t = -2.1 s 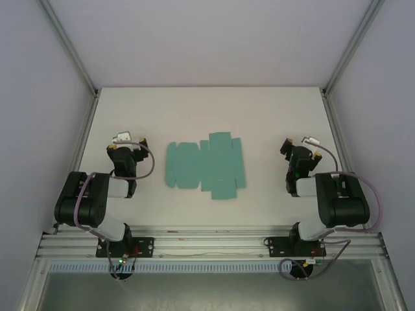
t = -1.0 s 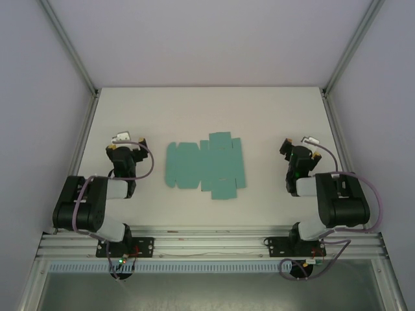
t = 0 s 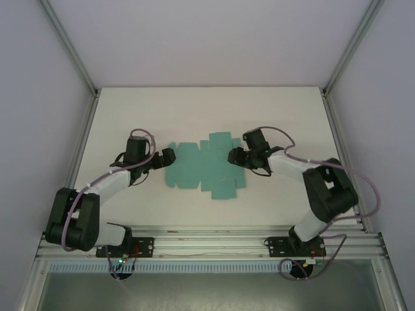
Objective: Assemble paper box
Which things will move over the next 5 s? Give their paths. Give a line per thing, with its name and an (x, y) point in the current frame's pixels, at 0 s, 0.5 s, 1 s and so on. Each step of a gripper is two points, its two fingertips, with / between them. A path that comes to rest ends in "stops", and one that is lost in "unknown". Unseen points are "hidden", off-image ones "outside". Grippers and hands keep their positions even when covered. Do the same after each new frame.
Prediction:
green paper box: (207, 165) (206, 163) (207, 154) (211, 126) (212, 132) (209, 163) (211, 172) (207, 170) (207, 167) (205, 164) (203, 163)
robot's left gripper: (156, 159)/(175, 155) (171, 163)/(183, 160) (182, 148)/(182, 148) (178, 126)/(179, 126) (170, 129)/(177, 129) (150, 151)/(170, 144) (170, 131)/(186, 125) (192, 134)/(203, 130) (203, 139)/(209, 136) (203, 139)/(209, 135) (156, 153)/(174, 146)
robot's right gripper: (227, 158)/(235, 159) (226, 159)/(234, 160) (229, 151)/(241, 152) (244, 136)/(252, 134) (246, 138)/(246, 138) (237, 156)/(237, 156) (224, 147)/(224, 147) (220, 144)/(220, 144) stops

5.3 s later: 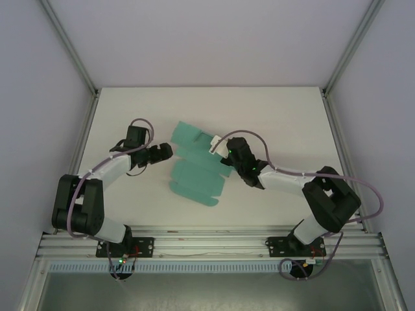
green paper box: (202, 162) (201, 162) (202, 162) (207, 162) (214, 160) stops
robot's left gripper: (154, 157)/(171, 152) (179, 156)/(191, 155) (190, 153)/(190, 153) (179, 153)/(193, 152) (168, 130)/(186, 130) (186, 137)/(188, 138) (199, 146)/(200, 146) (200, 148)/(204, 149) (173, 142)/(192, 144) (161, 143)/(177, 141) (188, 145)/(199, 149)

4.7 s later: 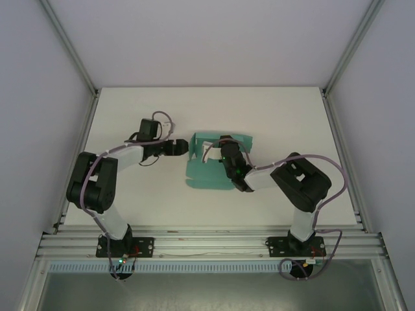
green paper box: (215, 158) (215, 158) (214, 159) (210, 160) (210, 164) (211, 168) (211, 173) (210, 169) (211, 160) (211, 154) (208, 150)
robot's left gripper: (176, 146)/(190, 147) (190, 147)/(201, 151) (198, 144)/(205, 147) (201, 142)/(202, 143) (206, 147)/(207, 148) (211, 150)/(212, 150) (209, 150)/(212, 152) (209, 149)/(210, 149) (198, 140)/(199, 140) (203, 143)/(204, 143) (202, 137)/(203, 137)
robot's right gripper: (220, 135)/(220, 135) (220, 136)/(220, 136) (221, 138)/(221, 138) (221, 146)/(222, 138) (227, 136)/(242, 120) (214, 137)/(225, 126) (210, 144)/(220, 133) (211, 143)/(223, 131) (238, 142)/(255, 133) (234, 143)/(235, 142) (232, 143)/(232, 142)

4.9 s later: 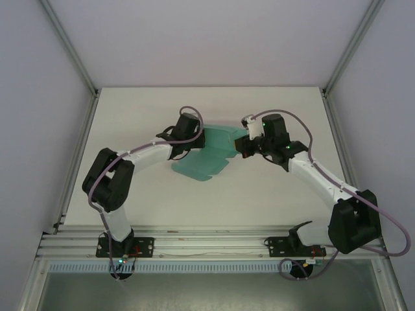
robot's left gripper: (202, 137)/(203, 137) (199, 136)/(202, 136) (186, 138)/(203, 139) (190, 138)/(203, 139) (202, 136)/(204, 137) (196, 134)/(197, 134) (192, 141)/(193, 141) (192, 141)/(193, 141) (191, 137)/(192, 137) stops
robot's right gripper: (232, 142)/(233, 141) (231, 141)/(231, 141) (229, 142)/(230, 142) (227, 144)/(227, 143) (226, 145)/(226, 145) (229, 145)/(240, 138) (233, 132)/(253, 123) (220, 139)/(236, 129) (212, 128)/(233, 119) (236, 147)/(259, 140) (230, 148)/(251, 143)

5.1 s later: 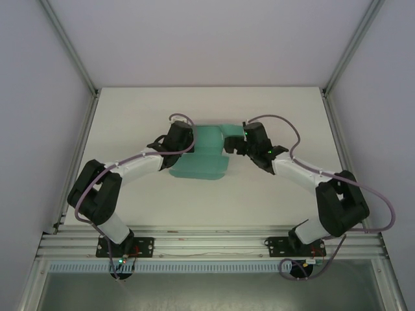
green paper box: (205, 150) (205, 152) (206, 153) (205, 155) (204, 156) (205, 156) (206, 157) (206, 157) (210, 156) (215, 157) (214, 157)
robot's left gripper: (189, 137)/(190, 137) (189, 139)/(191, 139) (190, 139)/(191, 139) (194, 141)/(195, 141) (193, 141)/(194, 141) (192, 142)/(193, 142) (189, 145)/(191, 145) (190, 147)/(191, 147) (193, 146)/(194, 146) (198, 147)/(199, 147) (197, 147)/(198, 147)
robot's right gripper: (226, 143)/(246, 138) (216, 145)/(237, 138) (239, 142)/(260, 135) (243, 143)/(250, 139) (226, 153)/(229, 148) (221, 152)/(225, 146) (216, 147)/(220, 145) (211, 147)/(217, 145) (221, 144)/(221, 144) (229, 145)/(230, 145) (222, 145)/(235, 143)

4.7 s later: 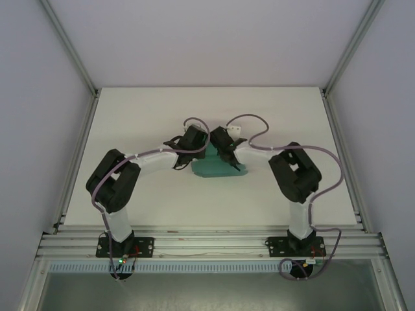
green paper box: (217, 157) (212, 157) (206, 171) (201, 180) (202, 170) (202, 168) (202, 168) (202, 168) (201, 157) (204, 151) (211, 153)
robot's left gripper: (199, 147)/(200, 147) (197, 147)/(198, 147) (203, 151)/(204, 152) (200, 167)/(201, 168) (203, 156)/(203, 157) (206, 142)/(213, 163) (187, 109)/(208, 124) (130, 149)/(153, 143) (129, 150)/(151, 143) (132, 147)/(155, 140) (160, 136)/(179, 139)
robot's right gripper: (228, 145)/(229, 145) (217, 141)/(236, 136) (236, 136)/(260, 132) (251, 151)/(276, 150) (254, 152)/(278, 152) (253, 154)/(277, 152) (234, 152)/(253, 141) (198, 157)/(200, 140) (205, 157)/(207, 153) (223, 169)/(228, 168) (222, 156)/(240, 153)

